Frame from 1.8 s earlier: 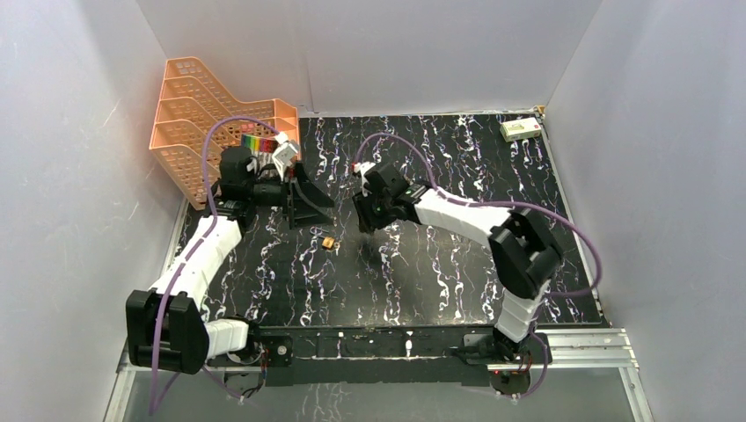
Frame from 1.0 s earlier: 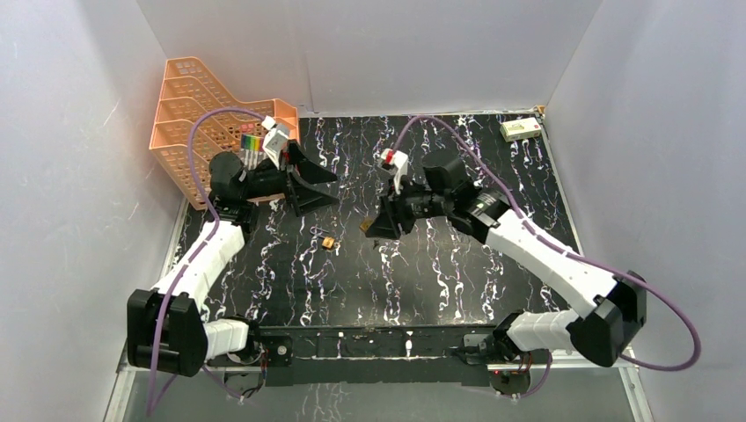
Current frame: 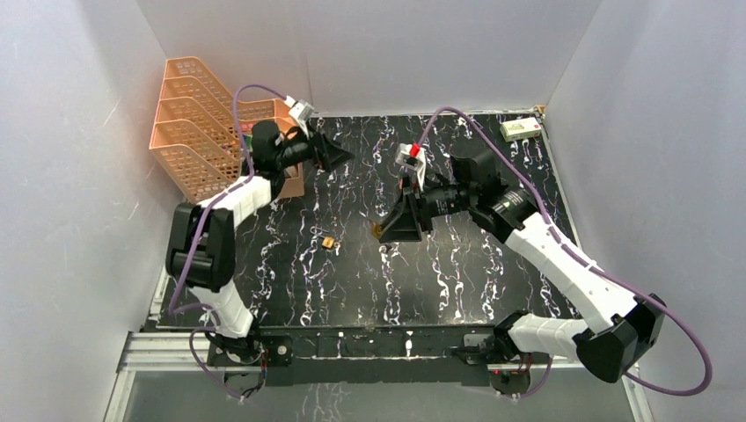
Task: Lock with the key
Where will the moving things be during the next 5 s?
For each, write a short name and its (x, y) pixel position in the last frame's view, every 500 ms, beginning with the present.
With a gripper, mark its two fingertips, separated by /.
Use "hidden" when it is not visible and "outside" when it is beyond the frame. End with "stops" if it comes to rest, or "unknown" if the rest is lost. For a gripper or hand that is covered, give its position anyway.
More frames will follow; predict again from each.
large brass padlock: (378, 230) (378, 228) (370, 223) (368, 222) (368, 222) (366, 220) (363, 218) (362, 192) (359, 152) stops
robot's left gripper: (340, 145)/(355, 154) (343, 136)/(354, 142) (345, 181)/(335, 201) (356, 198)/(341, 224) (354, 202)/(341, 222) (351, 214)/(350, 216) (353, 212)/(353, 213) (351, 181)/(350, 183) (342, 149)/(341, 151) stops
robot's right gripper: (378, 238)/(378, 228) (380, 239)/(381, 229) (371, 232)/(369, 223) (371, 231)/(368, 223) (369, 230)/(367, 223) (369, 230)/(367, 223) (368, 229)/(364, 215) (371, 206)/(379, 178) (368, 172)/(382, 144) (361, 170)/(367, 137) (356, 159)/(359, 141)

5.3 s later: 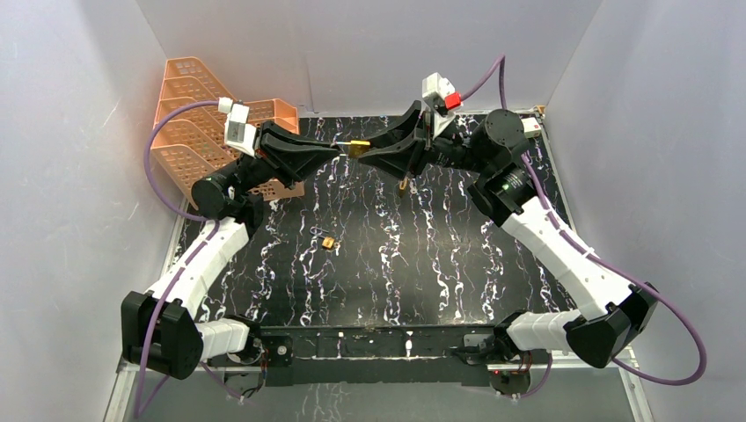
large brass padlock: (356, 149) (354, 147) (354, 147) (399, 138) (400, 150) (400, 154) (400, 158) (402, 159) (403, 159) (400, 163) (398, 166)
robot's left gripper: (338, 145)/(338, 147) (338, 144)/(338, 146) (338, 142)/(338, 146) (344, 132)/(338, 172) (372, 144)/(360, 163) (385, 156)/(378, 164) (388, 162)/(383, 168) (387, 165)/(386, 166) (391, 163)/(390, 165) (393, 168)/(391, 170) (392, 173)/(391, 175)
robot's right gripper: (357, 156)/(359, 143) (353, 155)/(355, 143) (353, 149)/(353, 148) (399, 140)/(398, 138) (401, 158)/(400, 156) (401, 162)/(399, 160) (400, 162)/(399, 161) (401, 163)/(400, 161) (401, 164)/(400, 162) (397, 169)/(396, 168) (395, 173)/(394, 172)

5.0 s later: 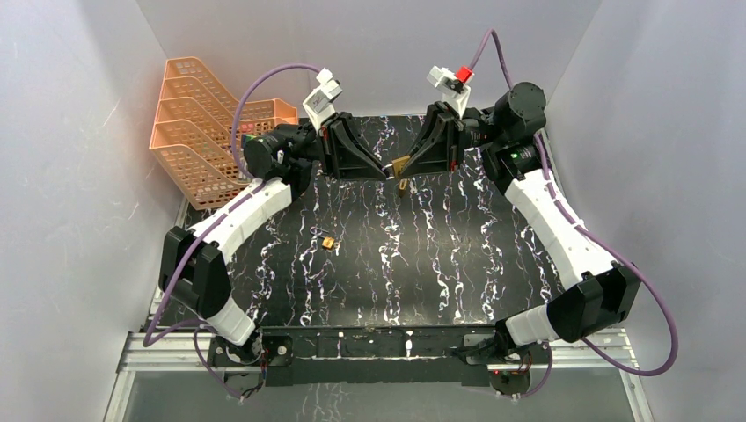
large brass padlock: (397, 167) (396, 169) (400, 170) (401, 173) (397, 176) (394, 170) (394, 170) (394, 170) (394, 170) (390, 169) (378, 172)
robot's left gripper: (392, 173)/(391, 175) (389, 175)/(387, 177) (392, 175)/(391, 177) (392, 174)/(390, 176) (385, 172)/(384, 174) (382, 167)/(381, 169) (382, 166)/(381, 168) (382, 166)/(381, 168) (381, 165)/(380, 167) (377, 162)/(377, 164) (367, 164)/(366, 166)
robot's right gripper: (395, 174)/(394, 172) (394, 174)/(392, 172) (395, 179)/(387, 163) (412, 168)/(404, 146) (418, 174)/(412, 155) (415, 170)/(413, 159) (414, 169)/(413, 160) (410, 169)/(410, 164) (409, 167)/(409, 167) stops

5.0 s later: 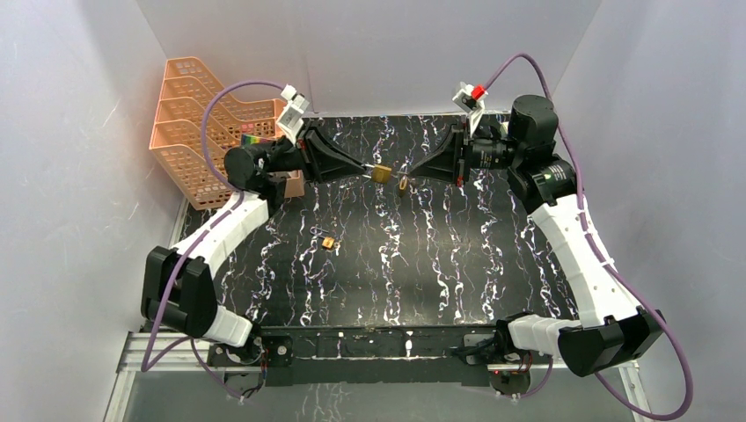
large brass padlock: (378, 173) (373, 184) (387, 187) (396, 193) hidden hidden hidden (397, 213) stops
small silver key: (404, 175) (414, 173) (423, 183) (429, 196) (428, 199) (423, 204) (415, 207) (413, 222) stops
robot's left gripper: (366, 166)/(366, 168) (361, 177)/(361, 179) (379, 180)/(379, 181) (385, 193)/(387, 194) (396, 202)/(398, 203) (394, 212)/(396, 213) (397, 209)/(398, 210) (397, 209)/(399, 209) (396, 208)/(399, 209) (388, 213)/(401, 216) (386, 211)/(404, 215)
robot's right gripper: (409, 170)/(409, 170) (417, 169)/(417, 169) (428, 181)/(428, 181) (430, 194)/(430, 194) (430, 196)/(430, 196) (424, 202)/(424, 202) (415, 203)/(415, 203) (413, 219)/(413, 219) (413, 220)/(413, 220) (412, 215)/(412, 215) (409, 214)/(414, 215)

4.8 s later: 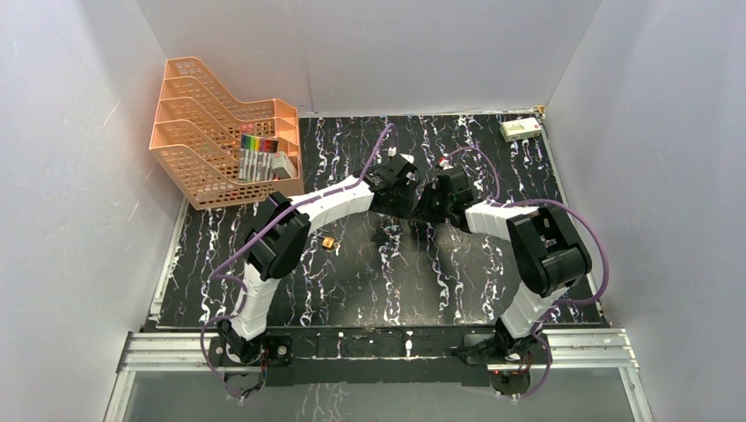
robot's left gripper: (386, 211)/(405, 215) (385, 199)/(406, 204) (344, 186)/(368, 187) (274, 212)/(305, 202) (261, 223)/(289, 210) (261, 225)/(288, 211) (264, 228)/(291, 214) (268, 226)/(293, 213) (269, 230)/(293, 217) (275, 222)/(299, 212) (306, 204)/(315, 204)
robot's right gripper: (411, 214)/(413, 215) (408, 213)/(416, 215) (410, 198)/(428, 199) (337, 219)/(356, 202) (320, 252)/(332, 233) (322, 255)/(332, 240) (327, 248)/(333, 239) (325, 247)/(336, 234) (322, 247)/(332, 235) (322, 242)/(330, 234) (330, 248)/(337, 241)

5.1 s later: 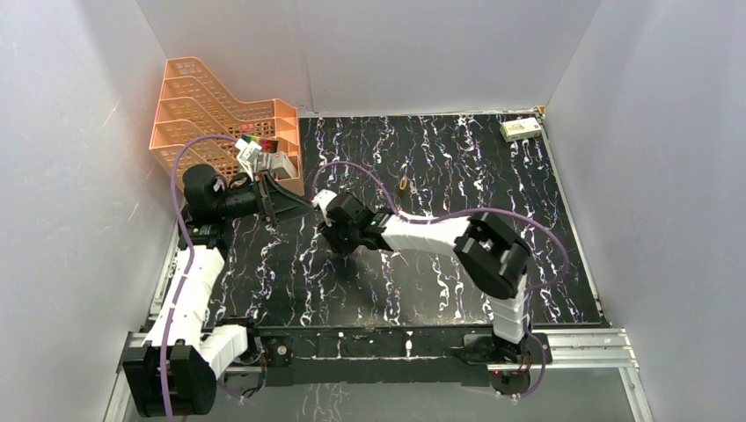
small long-shackle brass padlock: hidden (349, 215) (362, 208) (368, 207) (369, 206) (369, 207) (369, 207) (369, 206) (378, 183) (381, 159) (371, 159)
robot's left gripper: (311, 203)/(315, 208) (349, 223)/(336, 241) (348, 177)/(351, 202) (358, 182)/(352, 209) (356, 188)/(346, 214) (358, 187)/(351, 204) (362, 194)/(356, 207) (361, 200)/(361, 201) (369, 169)/(369, 171) (364, 153)/(364, 155) (351, 154)/(351, 156)
robot's right gripper: (333, 249)/(340, 242) (345, 221)/(353, 214) (358, 216)/(364, 208) (370, 215)/(374, 206) (372, 217)/(376, 207) (373, 218)/(376, 209) (373, 217)/(376, 208) (372, 218)/(377, 206) (395, 200)/(416, 167) (386, 203)/(404, 163) (376, 181)/(387, 136)

